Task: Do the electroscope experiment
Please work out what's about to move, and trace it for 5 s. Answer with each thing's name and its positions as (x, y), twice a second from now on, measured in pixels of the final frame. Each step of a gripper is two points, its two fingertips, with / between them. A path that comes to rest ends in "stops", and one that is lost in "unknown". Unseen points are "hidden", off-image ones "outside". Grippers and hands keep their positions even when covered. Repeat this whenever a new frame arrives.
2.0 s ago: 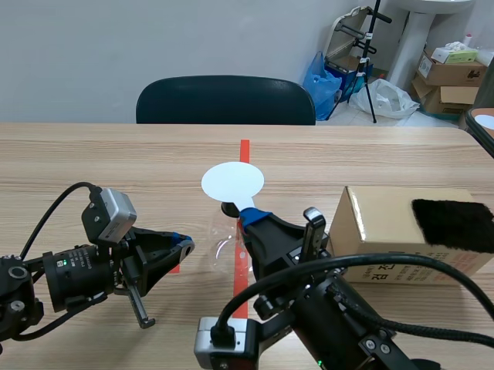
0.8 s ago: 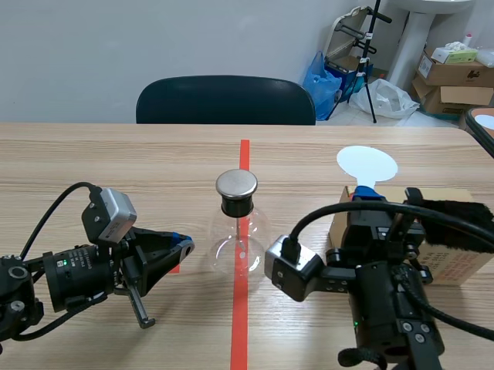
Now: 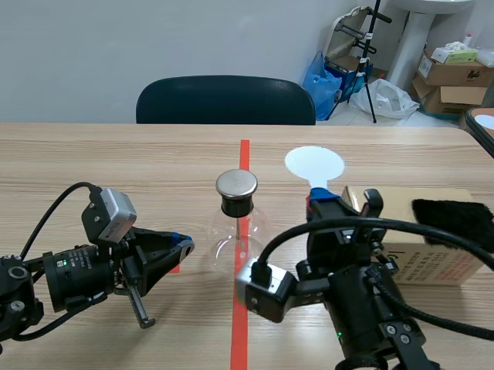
white plastic paddle with red-taped handle: (316, 174) (245, 189) (242, 190) (242, 190) (255, 186) (320, 173) (354, 173) (360, 173) stops
robot's right gripper: (315, 202)/(315, 201) (256, 217)/(256, 216) (254, 218)/(254, 217) (254, 218)/(254, 217) (265, 214)/(265, 212) (321, 201)/(321, 200) (355, 201)/(355, 199) stops

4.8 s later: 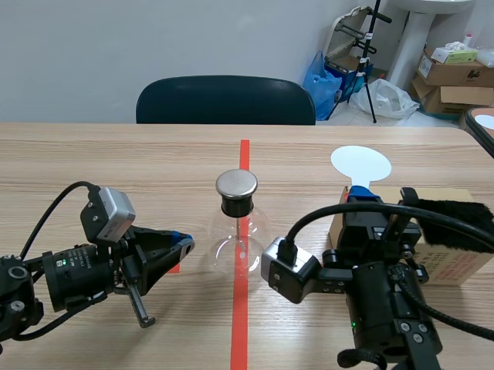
white plastic paddle with red-taped handle: (360, 173) (360, 173) (360, 173) (360, 173) (363, 173) (377, 173) (392, 173) (404, 180) (408, 215) (400, 222) (396, 230)
robot's left gripper: (194, 239)/(194, 239) (194, 239)/(194, 239) (194, 239)/(194, 239) (194, 239)/(194, 239) (194, 239)/(194, 239) (194, 239)/(194, 239) (194, 239)/(194, 239) (194, 239)/(194, 239) (140, 275)/(141, 282) (79, 239)/(78, 336) (54, 239)/(55, 336)
robot's right gripper: (355, 201)/(355, 199) (355, 201)/(355, 199) (355, 201)/(355, 199) (355, 201)/(355, 199) (355, 201)/(355, 199) (355, 201)/(355, 199) (376, 207)/(376, 206) (418, 207)/(419, 206) (419, 246)/(420, 245) (407, 249)/(408, 248) (402, 266)/(403, 265)

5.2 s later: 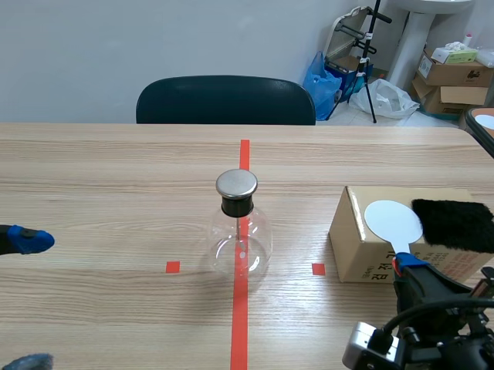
robot's left gripper: (53, 242)/(51, 342) (46, 237)/(41, 339) stops
robot's right gripper: (402, 266)/(403, 265) (394, 279)/(412, 250) (387, 290)/(419, 237) stops

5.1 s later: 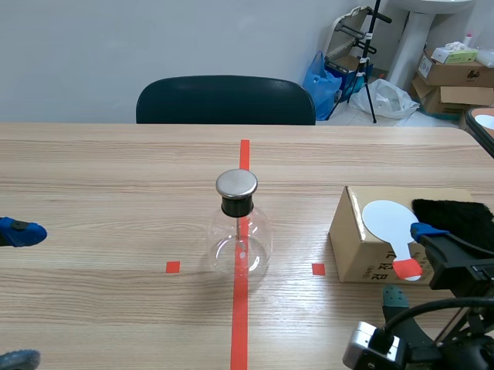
robot's left gripper: (44, 235)/(38, 338) (44, 235)/(38, 338) (44, 235)/(38, 338) (4, 224)/(50, 291) (24, 230)/(104, 303) (42, 199)/(127, 265) (33, 193)/(118, 255) (33, 184)/(120, 244) (33, 179)/(121, 240) (34, 183)/(121, 239) (34, 183)/(121, 239)
robot's right gripper: (389, 289)/(422, 237) (391, 289)/(426, 237) (419, 338)/(483, 279) (457, 305)/outside (460, 267)/outside (442, 223)/outside (435, 230)/outside stops

